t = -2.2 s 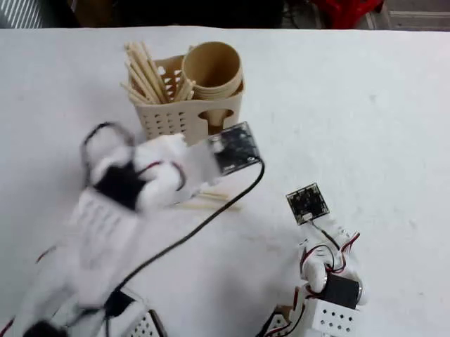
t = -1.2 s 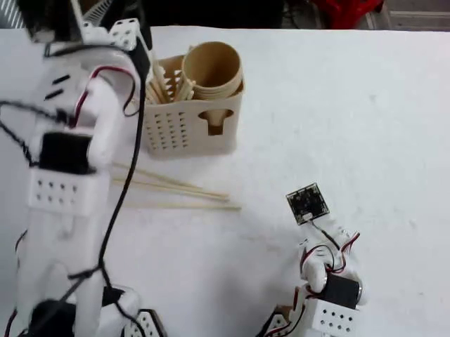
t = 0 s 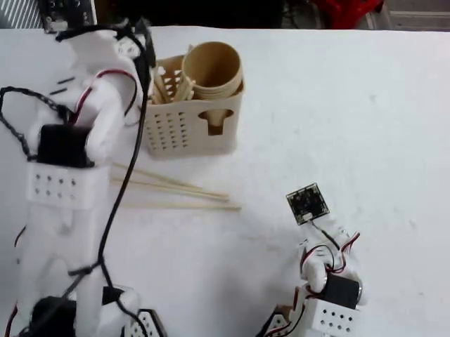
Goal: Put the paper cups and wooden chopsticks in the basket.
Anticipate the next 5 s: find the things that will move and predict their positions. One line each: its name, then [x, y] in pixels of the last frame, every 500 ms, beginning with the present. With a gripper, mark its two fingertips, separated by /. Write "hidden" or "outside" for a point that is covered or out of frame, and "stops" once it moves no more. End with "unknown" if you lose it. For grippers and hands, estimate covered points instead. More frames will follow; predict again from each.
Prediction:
wooden chopstick: [179, 206] [179, 206] [179, 206] [179, 206] [179, 211] [179, 211] [179, 212] [179, 213] [170, 195] [179, 126] [188, 58]
left gripper: [129, 21]/[146, 20] [164, 128]/[179, 142] [198, 188]/[205, 204] [200, 193]/[206, 211] [197, 201]/[200, 219] [199, 198]/[202, 217] [200, 203]/[203, 220] [204, 207]/[205, 213] [194, 192]/[195, 198] [195, 111]/[200, 116] [196, 30]/[205, 34]

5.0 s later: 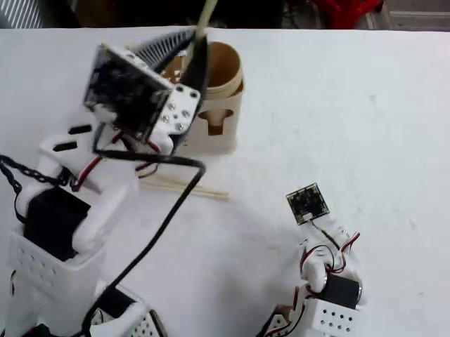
wooden chopstick: [188, 58] [132, 41] [140, 56] [149, 78] hidden hidden hidden [156, 91] stops
wooden chopstick: [168, 188] [168, 188] [168, 188] [168, 188] [168, 188] [168, 188] [168, 188] [168, 188] [169, 189] [169, 189] [160, 178]
left gripper: [196, 30]/[205, 34] [122, 0]/[131, 0] [124, 0]/[133, 0] [128, 0]/[143, 0] [156, 61]/[173, 70] [176, 122]/[190, 137] [182, 155]/[191, 172] [188, 188]/[192, 206] [186, 188]/[189, 202] [185, 189]/[187, 197] [175, 177]/[176, 184]

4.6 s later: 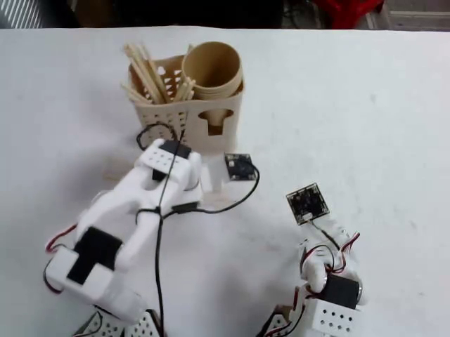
wooden chopstick: [169, 190] [157, 176] [174, 88] [166, 46] [158, 57] [149, 67] [155, 88] stops
wooden chopstick: [164, 176] [164, 176] [164, 176] [164, 176] [164, 176] [164, 176] [164, 176] [164, 176] [164, 176] [164, 177] [162, 186]
left gripper: [185, 189]/[186, 196] [172, 174]/[174, 180] [187, 56]/[194, 60] [173, 0]/[182, 0] [157, 0]/[166, 0] [140, 0]/[150, 0] [139, 26]/[161, 28] [172, 137]/[192, 151] [179, 172]/[194, 185] [176, 172]/[189, 186] [181, 186]/[191, 202]

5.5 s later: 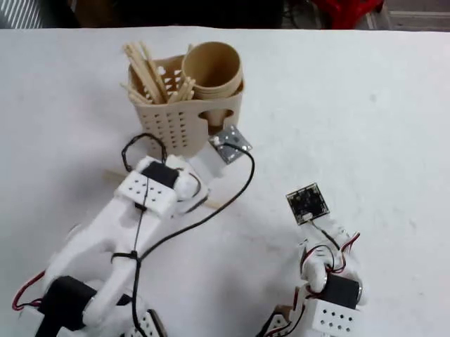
wooden chopstick: [164, 190] [164, 190] [164, 190] [163, 189] [163, 189] [162, 189] [162, 191] [165, 192] [171, 190] [165, 143] [152, 65]
left gripper: [180, 192]/[189, 207] [184, 199]/[189, 220] [183, 194]/[187, 215] [181, 191]/[184, 213] [178, 191]/[181, 212] [179, 191]/[181, 209] [179, 195]/[182, 215] [184, 195]/[186, 215] [196, 192]/[198, 202] [185, 127]/[189, 132] [159, 21]/[166, 22]

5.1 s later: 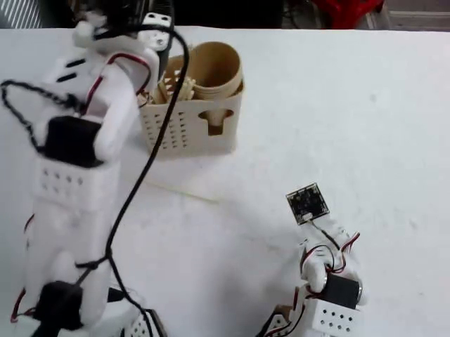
wooden chopstick: [150, 49] [152, 74] hidden hidden hidden [151, 91] stops
wooden chopstick: [161, 187] [161, 187] [161, 187] [161, 187] [161, 187] [161, 187] [161, 186] [170, 175] [189, 151] [188, 121] [174, 87]
left gripper: [153, 0]/[162, 0] [152, 0]/[163, 0] [154, 24]/[172, 28] [160, 64]/[178, 71] [170, 114]/[182, 125] [180, 164]/[186, 179] [185, 185]/[187, 197] [196, 173]/[198, 179] [220, 141]/[222, 147] [209, 96]/[213, 101] [175, 43]/[182, 45]

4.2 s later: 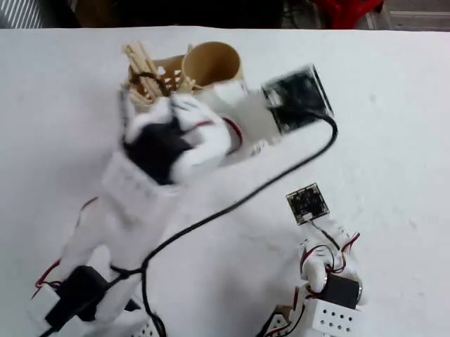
wooden chopstick: [197, 142] [183, 107] [169, 73] [166, 64] [170, 72] [175, 80] [176, 83] stops
left gripper: [229, 128]/[232, 134] [196, 75]/[201, 78] [162, 21]/[170, 22] [144, 17]/[156, 18] [136, 46]/[153, 47] [128, 74]/[150, 76] [121, 105]/[140, 106] [113, 137]/[125, 136] [111, 173]/[119, 171] [115, 215]/[123, 215] [115, 220]/[123, 220]

